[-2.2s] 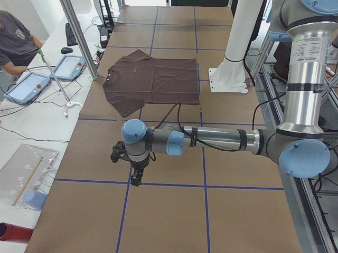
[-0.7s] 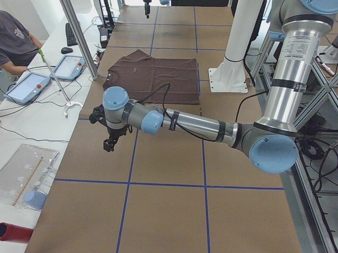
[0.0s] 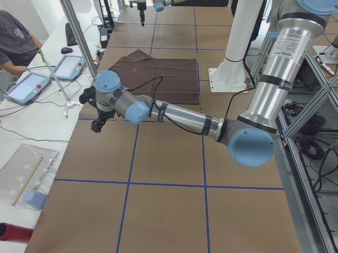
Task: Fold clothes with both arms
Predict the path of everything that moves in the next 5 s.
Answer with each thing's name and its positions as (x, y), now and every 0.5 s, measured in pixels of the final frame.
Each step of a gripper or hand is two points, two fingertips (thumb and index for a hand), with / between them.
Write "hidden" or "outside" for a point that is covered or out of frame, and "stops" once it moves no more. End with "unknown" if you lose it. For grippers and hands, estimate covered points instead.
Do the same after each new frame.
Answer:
robot's left gripper: (99, 131)/(111, 118) (99, 128)/(110, 115) (99, 128)/(110, 115) (99, 128)/(110, 115) (99, 129)/(110, 116) (99, 129)/(110, 116) (99, 129)/(110, 116) (99, 130)/(110, 116) (99, 131)/(110, 117) (99, 130)/(109, 116) (104, 124)/(113, 111)
robot's right gripper: (143, 27)/(142, 24) (140, 41)/(141, 36) (138, 51)/(139, 46) (138, 53)/(139, 48) (138, 53)/(139, 49) (138, 53)/(139, 50) (137, 52)/(137, 51) (132, 54)/(132, 54) (131, 64)/(131, 64) (131, 68)/(131, 66) (133, 61)/(134, 56)

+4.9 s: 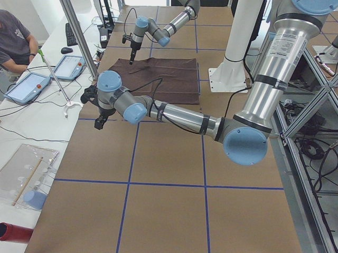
hand on the left: (28, 66)/(30, 69) (27, 66)/(29, 68) (21, 62)/(23, 65) (10, 55)/(14, 58) (16, 58)/(20, 61) (23, 62)/(25, 65) (15, 55)/(18, 58) (16, 55)/(19, 59) (26, 63)/(28, 66) (24, 61)/(26, 64) (22, 60)/(25, 63)
hand on the right: (29, 62)/(30, 65) (27, 62)/(28, 66) (19, 59)/(19, 63) (6, 53)/(2, 57) (13, 57)/(10, 60) (20, 61)/(17, 64) (11, 54)/(8, 58) (13, 54)/(10, 58) (25, 62)/(24, 65) (19, 60)/(17, 64) (17, 60)/(15, 65)
robot's left gripper: (101, 127)/(111, 114) (116, 116)/(121, 103) (122, 114)/(125, 102) (122, 117)/(124, 106) (123, 119)/(125, 108) (124, 120)/(126, 110) (124, 117)/(125, 111) (125, 112)/(125, 111) (124, 98)/(124, 98) (130, 85)/(130, 85) (132, 82)/(132, 82)
robot's right gripper: (131, 65)/(132, 60) (139, 50)/(142, 45) (147, 41)/(148, 36) stops

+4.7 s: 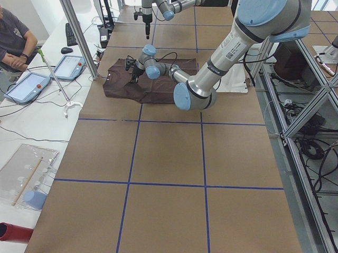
robot's left gripper: (131, 83)/(131, 83) (132, 83)/(132, 82) (134, 82)/(134, 76) (144, 86)/(145, 76) (151, 84)/(152, 73) (152, 81)/(153, 70) (152, 80)/(154, 70) (151, 80)/(153, 69) (151, 80)/(153, 69) (152, 82)/(154, 71) (171, 95)/(168, 84)
robot's right gripper: (148, 40)/(149, 35) (148, 40)/(149, 35) (149, 39)/(149, 35) (159, 44)/(160, 39) (176, 51)/(177, 46) (188, 59)/(189, 54) (192, 61)/(193, 56) (193, 61)/(193, 58) (193, 60)/(193, 60) stops

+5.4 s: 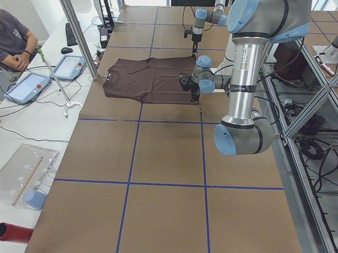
brown T-shirt: (152, 80) (152, 80) (152, 80) (152, 80) (155, 79) (158, 78) (162, 78) (166, 78) (169, 79) (167, 80) (161, 80)
robot's left gripper: (192, 102)/(188, 92) (199, 106)/(194, 98) (199, 107)/(195, 99) (198, 106)/(196, 102) (197, 102)/(197, 101) (199, 94)/(199, 94) (212, 90)/(212, 90) (226, 89)/(225, 88) (215, 83)/(215, 82) (188, 83)/(188, 83) (164, 86)/(164, 86)
robot's right gripper: (193, 57)/(193, 57) (193, 57)/(193, 57) (194, 57)/(194, 56) (194, 56)/(194, 56) (194, 56)/(194, 56) (196, 54)/(196, 54) (207, 49)/(207, 49) (212, 46)/(212, 46) (204, 47)/(204, 47) (183, 45)/(183, 45) (164, 46)/(164, 46)

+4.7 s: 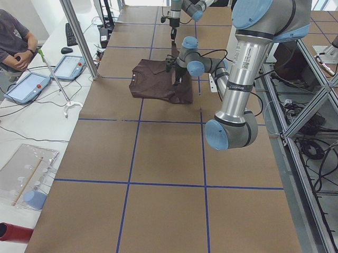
brown T-shirt: (164, 80) (159, 80) (157, 80) (156, 80) stops
hand on the left: (22, 62)/(24, 65) (22, 62)/(24, 65) (22, 62)/(24, 66) (22, 62)/(24, 66) (22, 62)/(24, 66) (22, 62)/(24, 65) (18, 60)/(20, 63) (13, 57)/(16, 61) (19, 61)/(21, 65) (24, 66)/(26, 68) (27, 67)/(29, 70)
hand on the right: (15, 55)/(14, 62) (14, 55)/(14, 61) (15, 56)/(14, 62) (16, 57)/(15, 63) (17, 58)/(16, 64) (14, 56)/(14, 62) (11, 55)/(10, 61) (7, 54)/(5, 60) outside outside outside
robot's left gripper: (176, 85)/(176, 85) (155, 88)/(155, 88) (142, 94)/(142, 94) (139, 93)/(139, 93) (138, 92)/(138, 92) (134, 94)/(134, 94) (133, 94)/(133, 94) (133, 93)/(133, 93) (133, 95)/(133, 88) (134, 96)/(133, 85) (134, 94)/(134, 83)
robot's right gripper: (173, 45)/(173, 45) (158, 46)/(158, 46) (150, 48)/(150, 48) (145, 48)/(145, 48) (141, 51)/(141, 51) (139, 50)/(139, 50) (139, 50)/(139, 50) (139, 50)/(139, 50) (138, 51)/(141, 48) (150, 54)/(153, 50) (164, 59)/(167, 55)

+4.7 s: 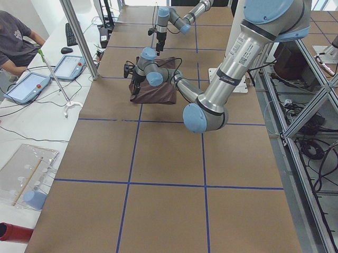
brown T-shirt: (154, 81) (154, 81) (154, 81) (154, 81) (154, 81) (154, 81) (154, 81) (154, 81) (161, 77) (170, 73) (177, 70)
robot's left gripper: (134, 95)/(134, 84) (134, 93)/(134, 82) (134, 93)/(134, 83) (134, 93)/(134, 82) (134, 92)/(134, 82) (134, 92)/(134, 82) (134, 92)/(134, 82) (134, 92)/(134, 82) (134, 92)/(134, 82) (134, 92)/(134, 81) (137, 88)/(137, 78)
robot's right gripper: (158, 56)/(162, 52) (166, 60)/(168, 56) (168, 60)/(168, 59) (169, 58)/(169, 58) (169, 60)/(170, 58) (169, 60)/(171, 56) (169, 61)/(171, 58) (170, 59)/(170, 59) (175, 55)/(175, 55) (196, 53)/(196, 53) (203, 51)/(203, 50)

